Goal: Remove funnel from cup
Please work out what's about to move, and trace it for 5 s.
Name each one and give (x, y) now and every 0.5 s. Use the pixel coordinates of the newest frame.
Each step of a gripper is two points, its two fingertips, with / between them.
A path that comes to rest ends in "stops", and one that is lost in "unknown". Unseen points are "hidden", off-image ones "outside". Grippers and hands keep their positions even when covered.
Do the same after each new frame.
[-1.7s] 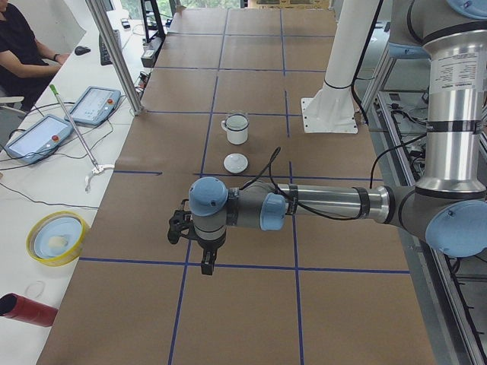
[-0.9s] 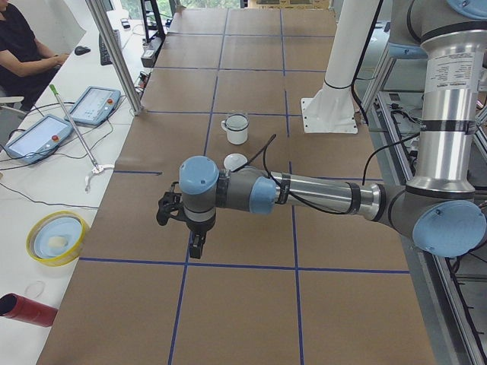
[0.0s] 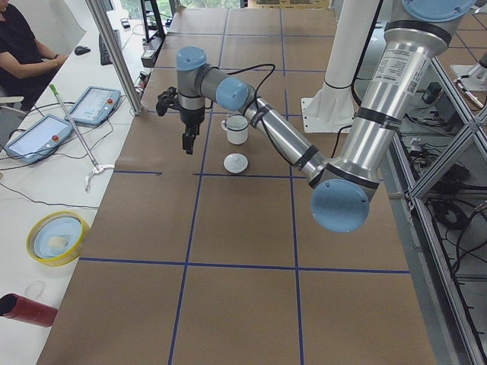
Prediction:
clear funnel: (237, 121) (237, 121) (237, 121) (237, 121) (237, 121) (236, 121) (236, 120) (230, 117) (219, 109) (208, 102) (194, 102)
robot's left gripper: (190, 155)/(196, 137) (204, 127)/(210, 111) (225, 121)/(227, 107) (225, 129)/(227, 115) (230, 132)/(231, 122) (231, 133)/(231, 129) (231, 130)/(231, 130) (232, 126)/(232, 125) (232, 116)/(232, 116) (215, 108)/(216, 107) (185, 111)/(186, 110)

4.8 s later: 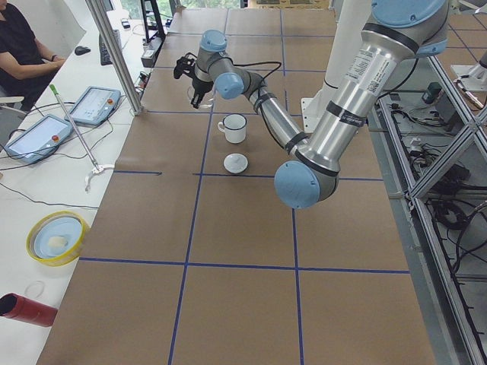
clear funnel: (201, 97) (179, 111) (158, 126) (168, 138) (178, 150) (182, 154) (183, 155) (184, 156) (183, 157) stops
robot's left gripper: (195, 108)/(196, 108) (167, 119)/(167, 118) (159, 138)/(159, 137) (170, 152)/(171, 151) (181, 159)/(182, 157) (182, 158)/(186, 148) (192, 157)/(200, 141) (211, 158)/(218, 141) (224, 163)/(229, 147) (224, 157)/(228, 143) (224, 163)/(228, 149)

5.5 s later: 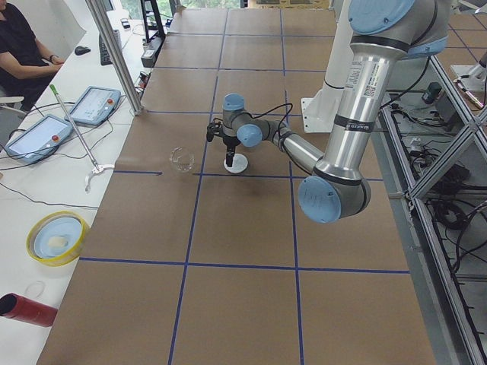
round white lid: (236, 163) (236, 163) (236, 163) (236, 163) (236, 163) (236, 163) (236, 154) (237, 144) (231, 124) (231, 118) (232, 117)
robot's left gripper: (230, 167)/(233, 152) (231, 165)/(234, 153) (232, 164)/(234, 155) (233, 164)/(234, 155) (233, 164)/(234, 156) (233, 163)/(234, 156) (235, 158)/(236, 152) (236, 144)/(237, 138) (228, 120)/(229, 115) (227, 112)/(228, 107) (231, 112)/(232, 108)

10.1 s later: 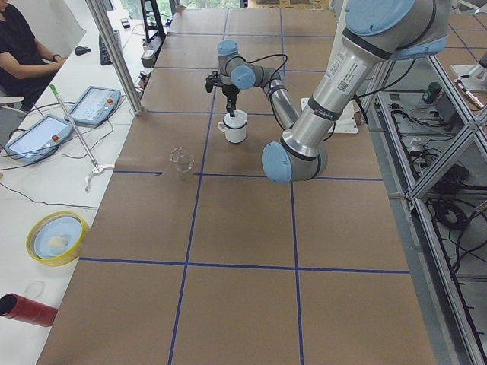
robot's left gripper: (233, 117)/(234, 112) (232, 117)/(234, 112) (232, 118)/(233, 113) (231, 119)/(233, 109) (225, 119)/(228, 106) (207, 124)/(213, 110) (178, 161)/(189, 145) (165, 223)/(180, 202) (186, 263)/(199, 237) (191, 267)/(203, 240) (200, 273)/(210, 246)

